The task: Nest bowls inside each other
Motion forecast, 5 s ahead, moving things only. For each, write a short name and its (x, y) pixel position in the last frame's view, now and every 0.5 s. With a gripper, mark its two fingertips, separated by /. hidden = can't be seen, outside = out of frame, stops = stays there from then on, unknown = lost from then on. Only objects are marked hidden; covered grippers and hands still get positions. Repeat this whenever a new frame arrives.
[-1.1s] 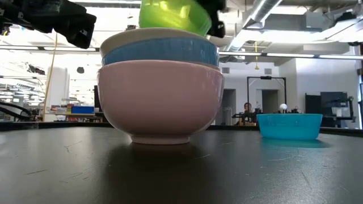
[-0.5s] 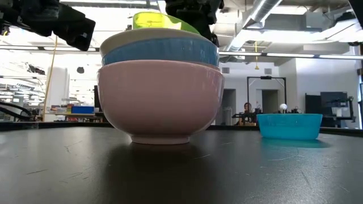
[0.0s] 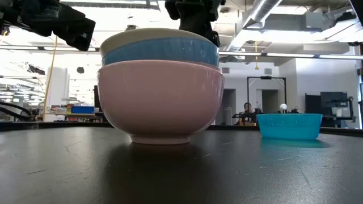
translucent teal bowl: (289, 126) (289, 126) (289, 126) (289, 126) (285, 126) (242, 64) (186, 23) (172, 27) (167, 39) hidden hidden
right gripper: (184, 41)/(195, 44) (244, 68)/(251, 71) (289, 98)/(295, 101) (302, 121)/(308, 123) (296, 123)/(300, 124) (260, 58)/(263, 60) (205, 24)/(208, 26) (190, 21)/(195, 25) (186, 22)/(192, 30) (186, 29)/(191, 36) (187, 39)/(192, 43)

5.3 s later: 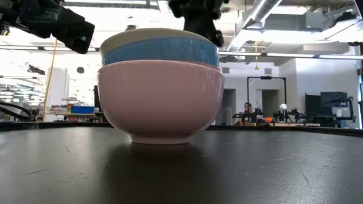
left gripper: (94, 25)/(92, 28) (96, 11)/(94, 13) (97, 6)/(94, 7) (92, 36)/(88, 31) (90, 51)/(87, 44) (90, 60)/(86, 53) stops
right gripper: (188, 45)/(192, 47) (217, 24)/(221, 26) (247, 13)/(250, 15) (278, 46)/(280, 49) (286, 52)/(287, 55) (287, 54)/(288, 57) (288, 62)/(289, 65) stops

